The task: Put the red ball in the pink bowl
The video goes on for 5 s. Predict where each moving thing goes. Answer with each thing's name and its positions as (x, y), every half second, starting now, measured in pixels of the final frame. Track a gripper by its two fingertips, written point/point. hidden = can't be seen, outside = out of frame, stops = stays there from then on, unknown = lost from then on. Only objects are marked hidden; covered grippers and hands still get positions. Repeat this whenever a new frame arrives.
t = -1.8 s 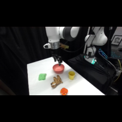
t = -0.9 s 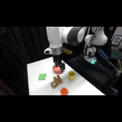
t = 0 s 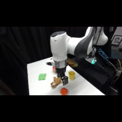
red ball with yellow dots: (64, 92) (64, 92) (64, 92) (64, 92) (64, 92) (64, 92) (63, 92) (62, 90) (61, 87) (59, 85) (55, 78)
gripper: (59, 77)/(64, 85) (60, 81)/(65, 89) (62, 85)/(67, 93) (63, 87)/(68, 95) (62, 88)/(67, 96) (63, 91)/(65, 93) (63, 92)/(64, 92) (63, 90)/(64, 91) (62, 87)/(62, 88) (60, 84)/(60, 85) (55, 78)/(55, 79)

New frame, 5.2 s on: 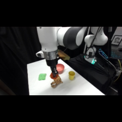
red ball with yellow dots: (54, 76) (55, 71) (55, 66) (55, 63) (55, 62) (56, 63) (56, 64) (56, 65) (57, 67) (57, 68) (57, 68)
gripper: (54, 76)/(54, 76) (55, 71)/(55, 71) (55, 66)/(55, 67) (55, 64)/(55, 64) (55, 62)/(55, 62) (55, 62)/(55, 63) (56, 63)/(56, 63) (56, 64)/(56, 65) (57, 65)/(57, 66) (57, 64)/(57, 67) (57, 61)/(57, 64)

